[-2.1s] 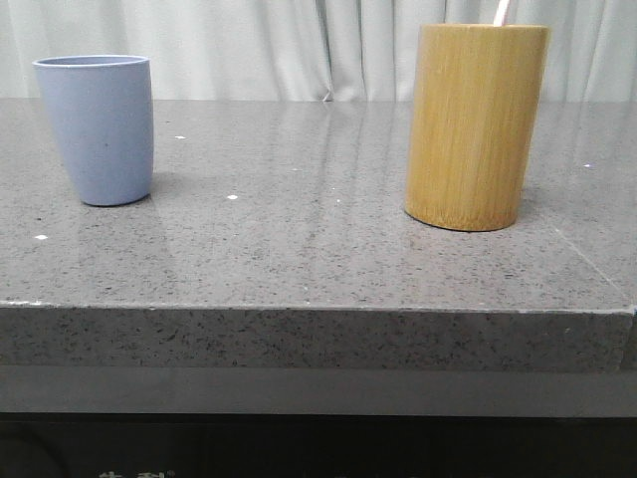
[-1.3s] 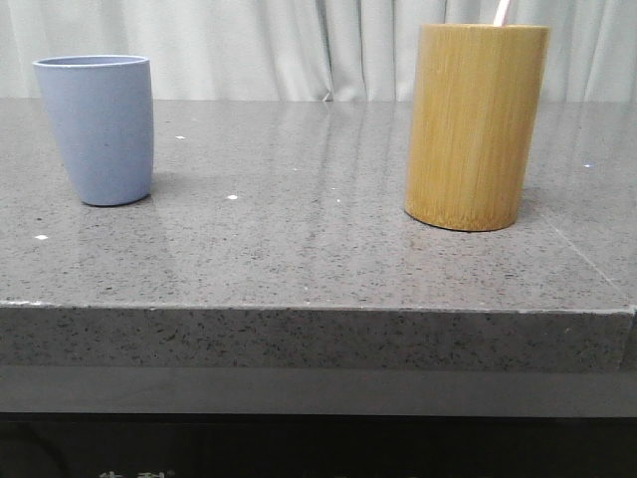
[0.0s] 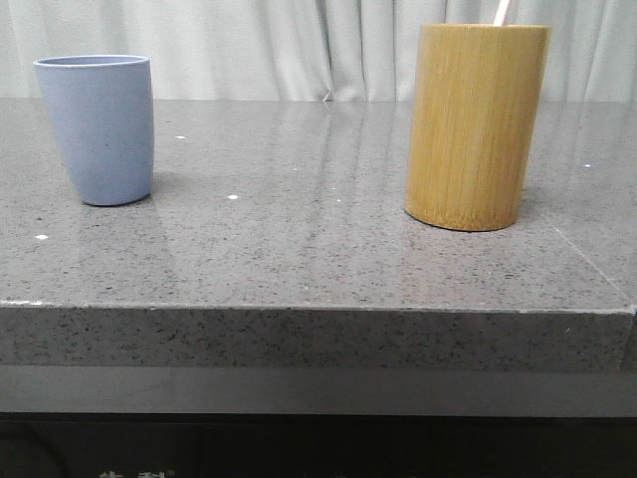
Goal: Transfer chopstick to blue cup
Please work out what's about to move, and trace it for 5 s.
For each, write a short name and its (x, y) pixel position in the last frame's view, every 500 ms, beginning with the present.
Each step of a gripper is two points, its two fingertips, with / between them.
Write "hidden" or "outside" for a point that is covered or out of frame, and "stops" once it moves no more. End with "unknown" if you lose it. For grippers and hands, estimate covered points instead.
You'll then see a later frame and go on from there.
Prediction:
blue cup: (99, 129) (99, 129) (99, 129) (99, 129) (99, 129) (99, 129) (115, 118) (152, 91) (258, 88) (285, 117) (308, 141)
black gripper: outside outside outside outside outside outside (193, 113)/(127, 103) (208, 74)/(174, 78) (317, 58)/(281, 63) (350, 70)/(304, 77) (376, 81)/(322, 88)

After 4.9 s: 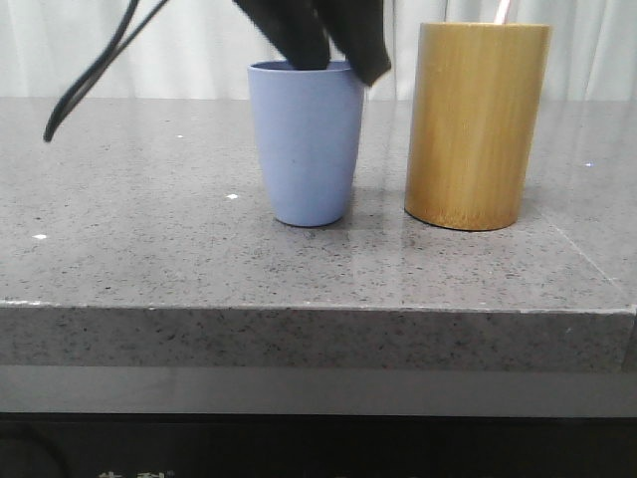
pink chopstick: (490, 56) (490, 56) (490, 56) (490, 56) (490, 56) (490, 56) (490, 56) (489, 26) hidden (328, 18) (320, 45)

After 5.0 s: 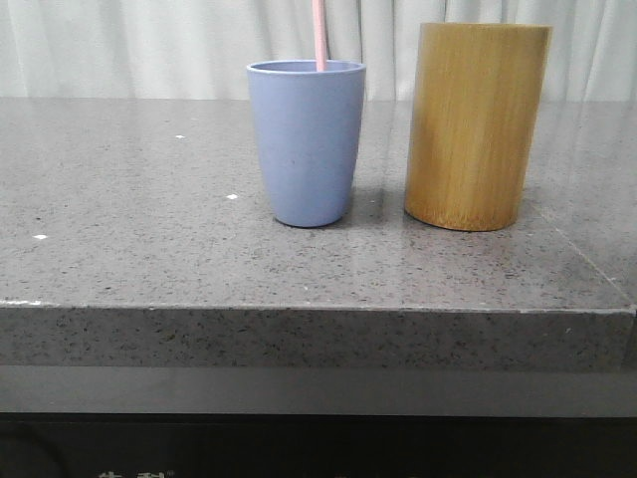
pink chopstick: (320, 45) (285, 57) (271, 62) stops

